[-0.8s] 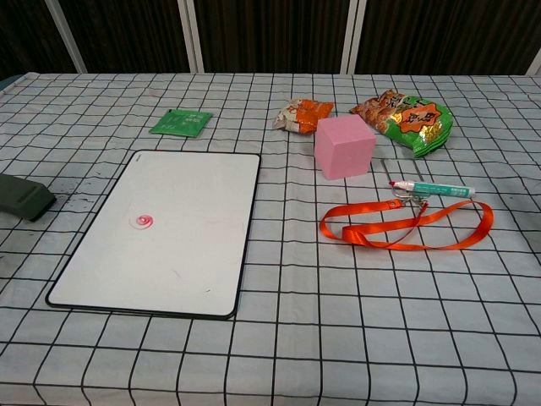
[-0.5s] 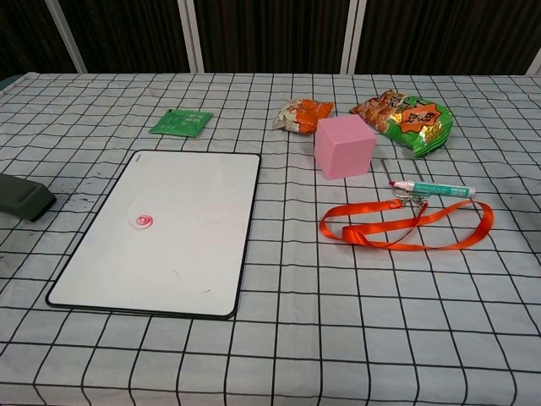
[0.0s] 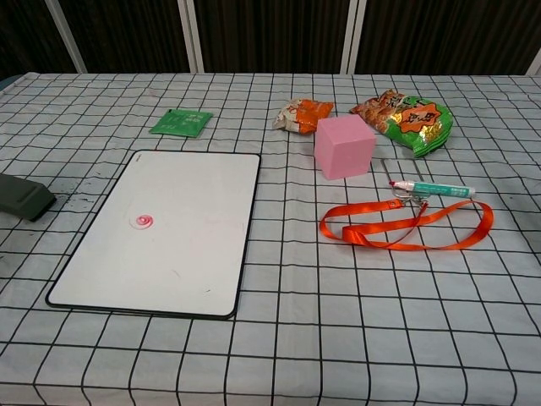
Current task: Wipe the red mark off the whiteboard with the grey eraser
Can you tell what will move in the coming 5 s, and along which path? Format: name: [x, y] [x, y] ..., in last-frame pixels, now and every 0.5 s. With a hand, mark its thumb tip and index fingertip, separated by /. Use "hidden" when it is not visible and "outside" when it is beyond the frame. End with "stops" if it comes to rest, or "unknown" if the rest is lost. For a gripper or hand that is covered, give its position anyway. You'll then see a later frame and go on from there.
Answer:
grey eraser: [19, 196] [19, 196] [19, 196] [19, 196] [19, 196] [19, 196] [16, 196] [30, 170] [85, 165] [146, 185] [138, 206]
five-fingered robot hand: outside outside outside outside [0, 203]/[17, 161] [0, 206]/[21, 173] [0, 209]/[20, 179] [10, 182]/[34, 154] [63, 175]/[93, 149] [126, 192]/[157, 169] [119, 215]/[152, 190]

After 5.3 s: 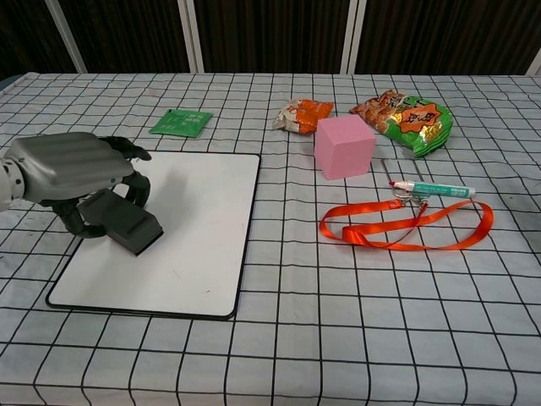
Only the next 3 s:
grey eraser: [121, 222] [137, 211] [137, 184] [61, 169] [23, 182] [22, 191] [24, 189]
five-fingered robot hand: [101, 231]/[138, 206] [118, 221]/[154, 195] [118, 195]/[150, 169] [42, 182]/[77, 155] [2, 194]/[40, 163] [0, 200]/[57, 157] outside

